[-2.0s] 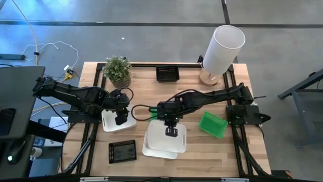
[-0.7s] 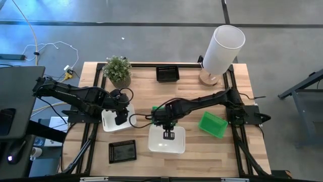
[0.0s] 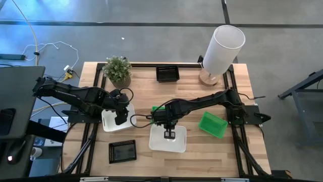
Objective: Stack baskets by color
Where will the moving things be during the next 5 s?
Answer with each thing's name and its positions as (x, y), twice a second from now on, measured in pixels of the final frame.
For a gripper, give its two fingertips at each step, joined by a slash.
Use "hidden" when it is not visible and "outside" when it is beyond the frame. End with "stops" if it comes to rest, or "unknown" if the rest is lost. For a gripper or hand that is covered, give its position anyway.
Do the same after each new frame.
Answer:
white plastic basket: (119, 118) (119, 118) (119, 118) (119, 118) (119, 118) (119, 118) (119, 118) (119, 118) (119, 117) (120, 116) (131, 114)
robot's left gripper: (127, 107)/(128, 111) (127, 107)/(128, 111) (127, 107)/(128, 111) (127, 108)/(128, 113) (126, 113)/(127, 117) (123, 123)/(123, 128) (123, 125)/(124, 130) (124, 124)/(125, 129) (124, 126)/(124, 128) (125, 126)/(125, 126) (136, 126)/(136, 126)
robot's right gripper: (167, 127)/(167, 127) (168, 127)/(168, 122) (175, 113)/(175, 108) (185, 107)/(186, 102) (195, 107)/(196, 103) (198, 106)/(200, 102) (196, 107)/(198, 104) (196, 107)/(198, 104) (196, 108)/(198, 104) (195, 108)/(197, 104) (194, 106)/(196, 103)

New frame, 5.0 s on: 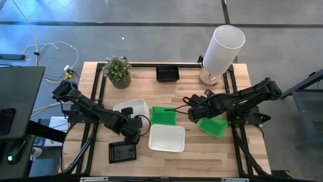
white plastic basket: (131, 114) (142, 111) (150, 112) (154, 112) (157, 121) (161, 130) (163, 132) (164, 135) stops
robot's left gripper: (136, 126)/(136, 126) (145, 124)/(145, 124) (152, 126)/(152, 126) (155, 126)/(155, 126) (159, 136)/(159, 136) (162, 146)/(162, 146) (165, 145)/(165, 145) (164, 147)/(164, 147) (164, 147)/(164, 147) (164, 147)/(163, 151) (159, 135)/(158, 139)
robot's right gripper: (194, 106)/(196, 103) (194, 101)/(197, 98) (196, 96)/(200, 93) (197, 93)/(201, 91) (197, 93)/(201, 90) (198, 93)/(201, 90) (198, 94)/(201, 91) (198, 94)/(201, 91) (198, 94)/(201, 91) (198, 94)/(201, 92) (195, 96)/(198, 93)

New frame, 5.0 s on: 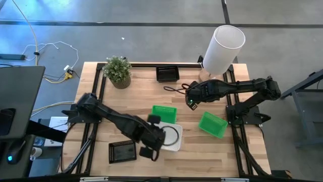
green mesh basket: (213, 124) (213, 124) (213, 124) (213, 124) (213, 124) (213, 124) (213, 124) (213, 124) (211, 121) (198, 106) (185, 93)
robot's left gripper: (159, 135)/(158, 139) (142, 114)/(143, 119) (132, 107)/(133, 111) (128, 100)/(130, 104) (132, 98)/(133, 101) (132, 98)/(134, 101) (135, 97)/(137, 100) (135, 94)/(137, 97) stops
robot's right gripper: (195, 96)/(198, 93) (183, 101)/(185, 97) (177, 99)/(178, 95) (186, 95)/(187, 91) (190, 100)/(191, 96) (204, 107)/(205, 104) (211, 115)/(212, 111) (213, 118)/(215, 115) (212, 117)/(212, 117) (198, 101)/(198, 101) (186, 84)/(186, 84)

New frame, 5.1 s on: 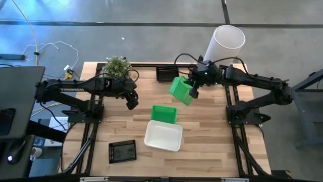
green mesh basket: (182, 90) (172, 86) (166, 91) (166, 101) (165, 108) (165, 111) (168, 107) (170, 103) stops
green mesh basket: (164, 115) (164, 115) (164, 115) (164, 115) (164, 115) (164, 114) (167, 109) (169, 104) (171, 102) stops
robot's left gripper: (135, 92)/(137, 95) (135, 90)/(137, 93) (129, 85)/(131, 88) (124, 86)/(125, 89) (124, 87)/(125, 91) (125, 88)/(126, 92) (125, 88)/(126, 92) (125, 88)/(126, 92) (125, 88)/(126, 92) (125, 88)/(126, 92) (126, 100)/(127, 103)
robot's right gripper: (184, 83)/(184, 83) (174, 77)/(174, 77) (166, 83)/(166, 83) (164, 95)/(164, 95) (163, 102)/(163, 102) (163, 105)/(163, 105) (166, 101)/(166, 101) (169, 94)/(169, 94) (169, 95)/(169, 94) (168, 93)/(168, 90) (171, 93)/(171, 89)

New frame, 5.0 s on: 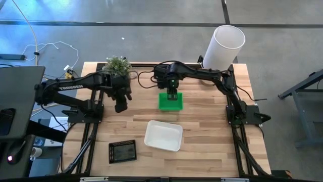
black mesh basket: (123, 152) (123, 152) (123, 152) (123, 152) (123, 152) (123, 151) (124, 149) (124, 141) (131, 120) (137, 100) (141, 91)
robot's left gripper: (126, 100)/(127, 103) (121, 115)/(122, 118) (117, 127)/(117, 131) (118, 137)/(118, 141) (119, 140)/(120, 144) (120, 141)/(120, 143) (121, 141)/(121, 141) (118, 136)/(118, 136) (124, 116)/(124, 116) (131, 92)/(131, 92) (136, 80)/(136, 80)
robot's right gripper: (171, 93)/(171, 89) (174, 87)/(174, 83) (174, 85)/(175, 81) (175, 86)/(176, 82) (176, 86)/(177, 82) (177, 86)/(178, 82) (183, 85)/(184, 81) (186, 87)/(188, 83) (190, 86)/(191, 82) (183, 77)/(185, 73) (178, 73)/(180, 69)

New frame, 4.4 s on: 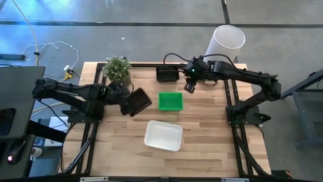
black mesh basket: (136, 102) (140, 93) (145, 83) (147, 79) (148, 79) (148, 79) (150, 79) (152, 78) (157, 71) (164, 66) (168, 64)
robot's left gripper: (129, 97)/(129, 97) (135, 81)/(135, 81) (136, 78)/(136, 78) (138, 76)/(138, 76) (137, 75)/(137, 75) (138, 75)/(138, 75) (140, 77)/(140, 77) (142, 78)/(143, 80) (142, 75)/(145, 79) (134, 74)/(137, 78) (132, 73)/(135, 78)
robot's right gripper: (186, 79)/(187, 75) (179, 74)/(181, 70) (170, 71)/(172, 64) (162, 73)/(165, 66) (154, 75)/(156, 68) (153, 73)/(156, 67) (155, 72)/(157, 69) (158, 69)/(158, 69) (164, 64)/(164, 64) (173, 56)/(173, 56) (176, 62)/(176, 62)

